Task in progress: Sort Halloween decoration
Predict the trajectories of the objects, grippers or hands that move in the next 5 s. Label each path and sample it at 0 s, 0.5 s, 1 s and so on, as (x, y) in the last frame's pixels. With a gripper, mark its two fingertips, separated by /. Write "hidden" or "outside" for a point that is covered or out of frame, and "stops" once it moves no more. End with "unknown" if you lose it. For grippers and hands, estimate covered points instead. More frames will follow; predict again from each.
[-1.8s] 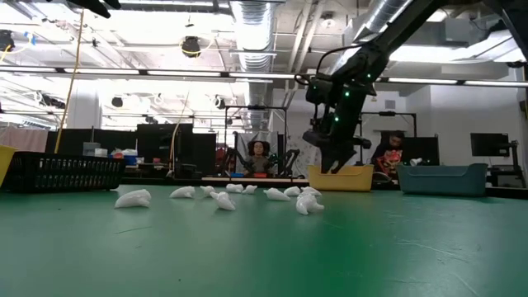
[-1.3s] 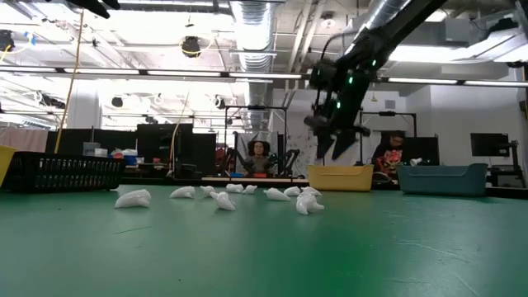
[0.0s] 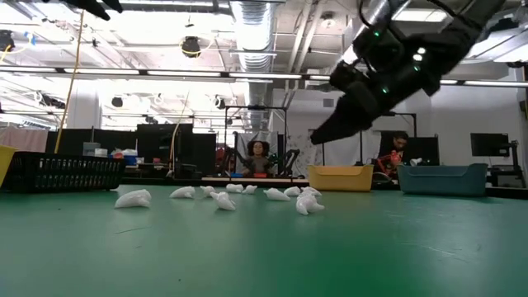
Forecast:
white ghost figurine: (311, 191) hidden hidden hidden hidden hidden hidden (335, 164) hidden hidden hidden
robot's left gripper: (111, 22)/(122, 16) (110, 40)/(123, 36) stops
robot's right gripper: (306, 138)/(306, 142) (306, 170)/(304, 172) (305, 200)/(302, 199) (309, 207)/(308, 206) (306, 201)/(306, 201) (301, 156)/(301, 157) (317, 126)/(318, 126) (322, 157)/(323, 158) (316, 171)/(319, 171) (309, 158)/(315, 160) (283, 114)/(286, 118)

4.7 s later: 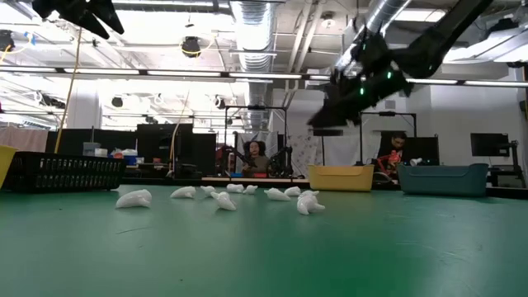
robot's right gripper: (298, 127)/(303, 130) (273, 124)/(276, 127) (246, 150)/(251, 153) (245, 176)/(250, 177) (243, 191)/(249, 191) (252, 200)/(255, 199) (251, 196)/(253, 196) (255, 149)/(257, 150) (298, 147)/(300, 148) (330, 170)/(332, 170) (332, 172)/(338, 172)

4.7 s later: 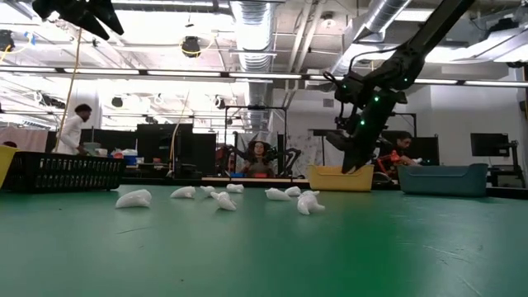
robot's left gripper: (109, 40)/(122, 36) (109, 41)/(122, 37) (109, 40)/(122, 37) (111, 34)/(119, 25) (117, 50)/(125, 37) stops
robot's right gripper: (333, 172)/(336, 172) (330, 172)/(338, 172) (304, 112)/(308, 117) (276, 112)/(277, 117) (273, 153)/(272, 157) (286, 162)/(283, 163) (284, 176)/(280, 175) (292, 219)/(289, 217) (292, 226)/(291, 225) (280, 198)/(280, 199) (288, 144)/(290, 145)

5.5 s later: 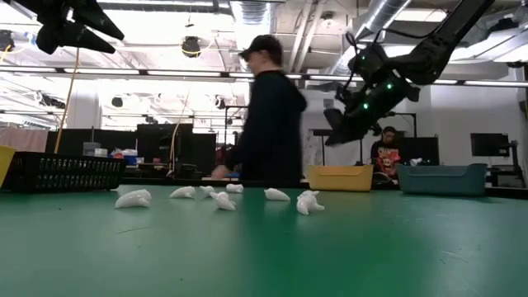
robot's right gripper: (317, 147)/(320, 147) (330, 162)/(334, 162) (320, 158)/(331, 160) (266, 122)/(273, 126) (230, 153)/(236, 154) (237, 174)/(243, 173) (233, 176)/(238, 174) (232, 192)/(237, 190) (235, 193)/(237, 192) (236, 186)/(237, 186) (248, 155)/(249, 155)

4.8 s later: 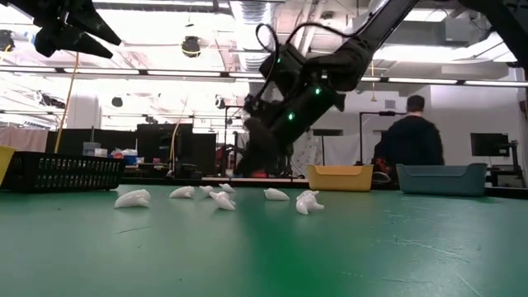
robot's right gripper: (237, 172)/(239, 172) (282, 144)/(284, 144) (331, 159)/(333, 158) (335, 162)/(340, 161) (300, 150)/(305, 153) (243, 136)/(248, 139) (221, 166)/(233, 170) (220, 192)/(234, 191) (228, 193)/(231, 193) (233, 156)/(234, 156) (292, 146)/(294, 146)

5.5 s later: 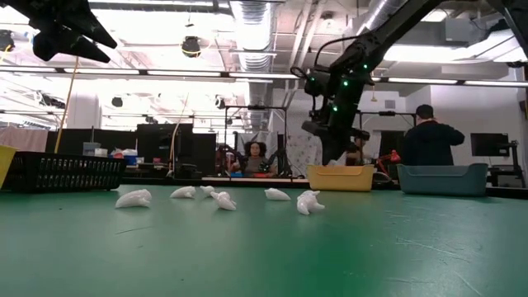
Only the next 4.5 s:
robot's left gripper: (111, 59)/(118, 47) (111, 59)/(118, 47) (110, 60)/(115, 47) (110, 60)/(113, 47) (110, 50)/(108, 33) (112, 50)/(112, 34) (114, 51)/(114, 36) stops
robot's right gripper: (315, 165)/(318, 165) (306, 156)/(316, 158) (323, 91)/(331, 98) (342, 84)/(348, 100) (299, 132)/(308, 144) (297, 160)/(309, 168) (309, 213)/(325, 219) (317, 218)/(323, 220) (298, 193)/(303, 196) (312, 149)/(317, 151)

